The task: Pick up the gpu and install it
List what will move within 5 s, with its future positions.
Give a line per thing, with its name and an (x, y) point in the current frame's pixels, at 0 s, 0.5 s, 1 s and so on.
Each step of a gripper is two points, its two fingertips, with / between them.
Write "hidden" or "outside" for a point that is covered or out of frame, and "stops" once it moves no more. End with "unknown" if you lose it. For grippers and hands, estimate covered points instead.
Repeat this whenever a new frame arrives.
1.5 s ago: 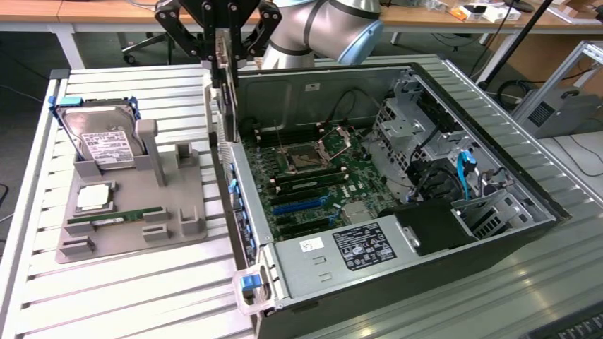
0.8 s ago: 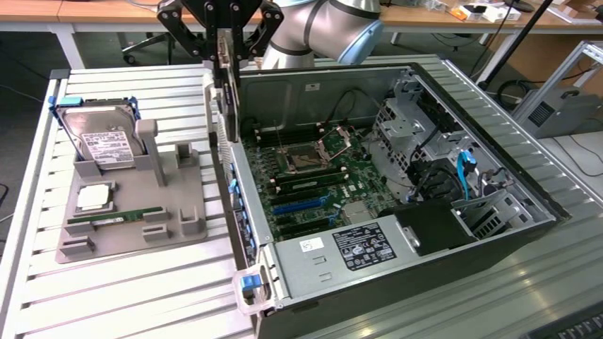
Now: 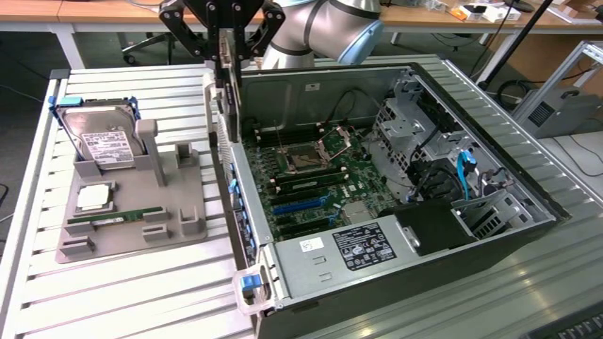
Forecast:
graphics card: (231, 92) (232, 92) (233, 92) (234, 92) (239, 93) (247, 93) (250, 93) (252, 93) stops
gripper: (235, 82)/(222, 82) (236, 82)/(223, 82) (237, 82)/(224, 82) (238, 82)/(225, 82) (241, 82)/(228, 82) (250, 81)/(237, 82) (253, 81)/(240, 82) stops

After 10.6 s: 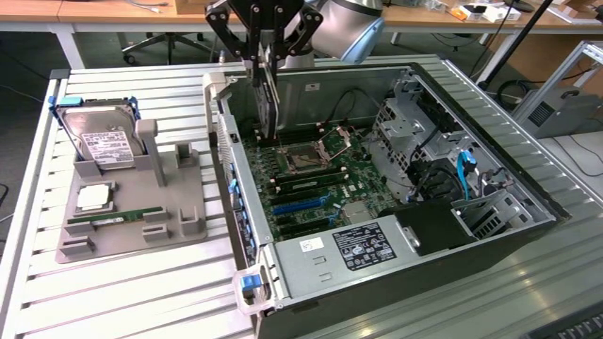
graphics card: (269, 93) (269, 93) (270, 93) (271, 93) (272, 93) (274, 93) (275, 93) (276, 93) stops

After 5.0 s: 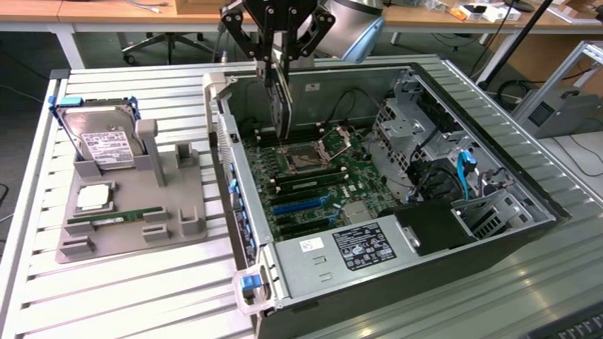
graphics card: (281, 93) (282, 93) (284, 93) (286, 93) (289, 95) (291, 96) (293, 97) (295, 98) stops
gripper: (281, 81)/(268, 81) (282, 81)/(270, 81) (284, 81)/(271, 82) (286, 81)/(274, 82) (289, 82)/(277, 82) (292, 82)/(279, 83) (294, 84)/(282, 84) (296, 85)/(284, 86) stops

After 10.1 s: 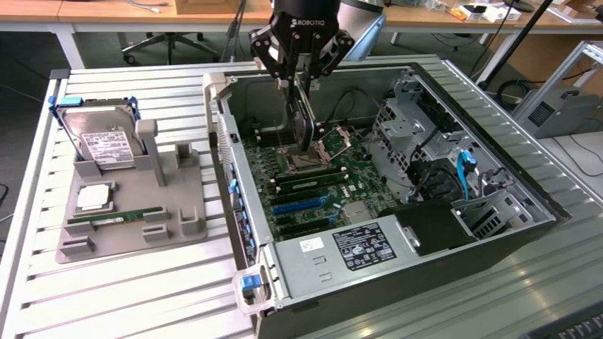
graphics card: (301, 110) (301, 112) (301, 112) (301, 113) (301, 114) (302, 116) (302, 117) (302, 118) (303, 120) (305, 122) (308, 123)
gripper: (301, 97)/(290, 98) (301, 98)/(290, 99) (301, 99)/(290, 100) (301, 100)/(290, 101) (301, 101)/(290, 102) (301, 102)/(290, 103) (301, 104)/(290, 104) (302, 105)/(291, 106) (303, 107)/(292, 108) (305, 109)/(294, 110) (307, 110)/(296, 110)

